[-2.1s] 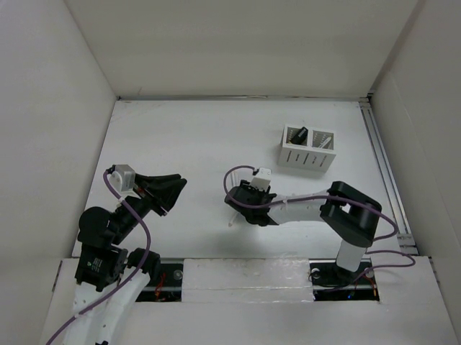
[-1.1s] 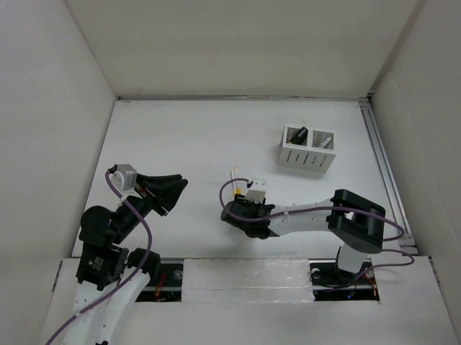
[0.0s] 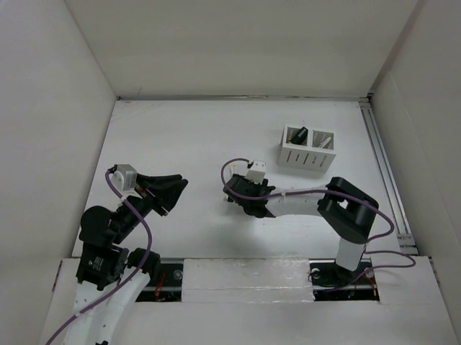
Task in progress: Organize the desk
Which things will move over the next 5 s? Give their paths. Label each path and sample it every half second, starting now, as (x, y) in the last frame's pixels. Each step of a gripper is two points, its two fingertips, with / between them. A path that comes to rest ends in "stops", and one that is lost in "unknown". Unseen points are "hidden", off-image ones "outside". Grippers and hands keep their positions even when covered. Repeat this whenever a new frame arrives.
white pen with pale pink cap: (238, 200) (239, 201) hidden hidden (249, 210) (246, 209) (247, 208) (249, 209) (253, 210) stops
white pen with yellow cap: (233, 180) (233, 180) hidden (249, 185) stops
white pen with orange cap: (237, 179) (237, 179) hidden (277, 156) stops
right gripper: (228, 200)/(236, 203) (228, 197)/(236, 202) (235, 196)/(242, 201) (237, 206)/(244, 210) (243, 207)/(252, 212) (243, 204)/(251, 209) (242, 206)/(251, 210) (244, 208)/(253, 213) (248, 208)/(257, 212) stops

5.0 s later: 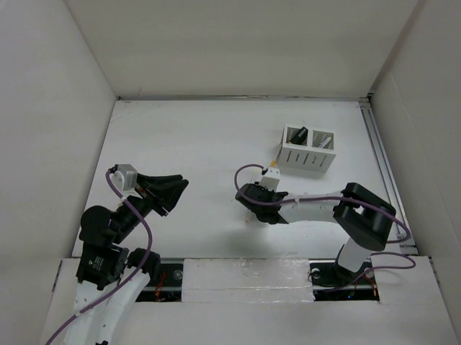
white pen with pale pink cap: (254, 211) (259, 209) (273, 172) hidden hidden (353, 121) (353, 120) (354, 121) hidden hidden (361, 126)
right gripper: (251, 207)/(258, 211) (256, 206)/(261, 209) (272, 171)/(276, 173) (311, 139)/(315, 142) (325, 135)/(328, 138) (349, 119)/(352, 123) (361, 109)/(364, 115) (351, 113)/(356, 122) (342, 117)/(347, 126) (339, 120)/(342, 126) (340, 122)/(343, 129)

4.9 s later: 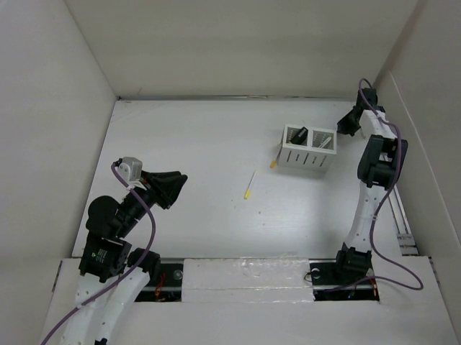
right gripper: (337, 125)/(339, 132) (359, 99)/(366, 108) (355, 112)/(365, 125) (354, 117)/(362, 129) (355, 117)/(365, 129) (360, 115)/(371, 128) (360, 118)/(370, 131) (355, 117)/(365, 130) (353, 115)/(362, 127) (366, 109)/(372, 116) (365, 119)/(372, 123)

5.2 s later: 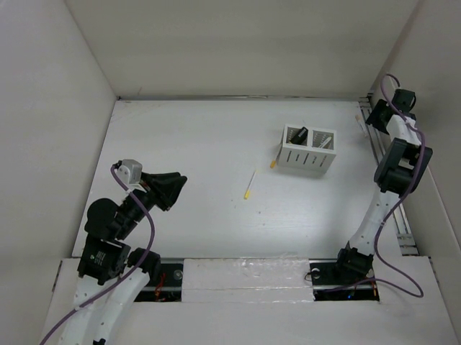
right gripper: (365, 122)/(372, 126) (359, 133)/(368, 136) (362, 134)/(369, 137) (352, 132)/(358, 134) (342, 123)/(347, 127) (345, 109)/(350, 118) (287, 95)/(292, 112) (254, 150)/(260, 158) (248, 186)/(256, 188) (242, 185)/(251, 187) (240, 181)/(250, 184)

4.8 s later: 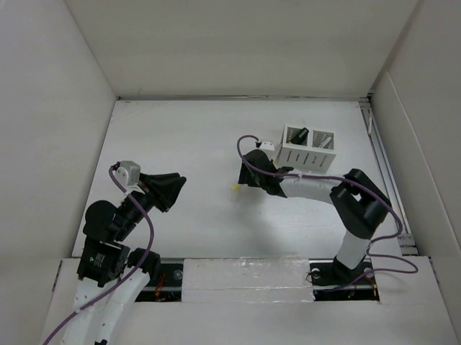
white pen with yellow cap: (245, 182) (247, 180) (247, 180) (254, 167) (305, 137) hidden hidden hidden (326, 143) (338, 142) (342, 142)
white slotted desk organizer: (308, 149) (308, 149) (308, 149) (308, 149) (308, 149) (308, 149) (308, 149) (308, 149) (308, 149) (321, 149) (325, 149)
right gripper: (239, 183)/(249, 185) (242, 178)/(251, 181) (242, 179)/(249, 180) (251, 162)/(256, 168) (300, 137)/(303, 143) (317, 139)/(321, 143) (301, 147)/(305, 151) (279, 151)/(285, 156) (259, 154)/(265, 161) (269, 152)/(277, 157) (265, 159)/(273, 163)

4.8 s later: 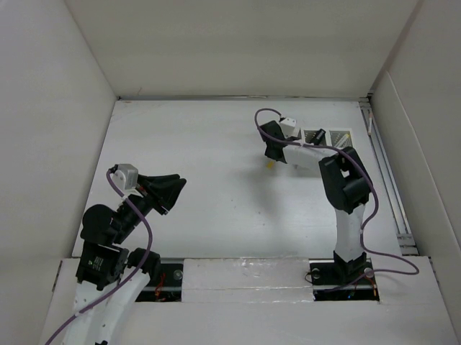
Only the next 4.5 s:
white pen with orange cap: (274, 155) hidden hidden (255, 183) (255, 183) (305, 147) (342, 120) hidden hidden hidden
left gripper: (179, 175)/(186, 180) (177, 177)/(184, 182) (176, 178)/(184, 183) (176, 178)/(184, 183) (177, 178)/(184, 183) (177, 179)/(184, 185) (177, 180)/(184, 186) (175, 181)/(183, 187) (173, 179)/(185, 189) (168, 175)/(188, 191)
right gripper: (267, 155)/(276, 159) (261, 167)/(268, 172) (254, 176)/(262, 179) (246, 183)/(258, 185) (250, 182)/(257, 183) (299, 150)/(303, 153) (332, 133)/(336, 137) (321, 141)/(326, 146) (306, 137)/(334, 145) (279, 150)/(320, 165)

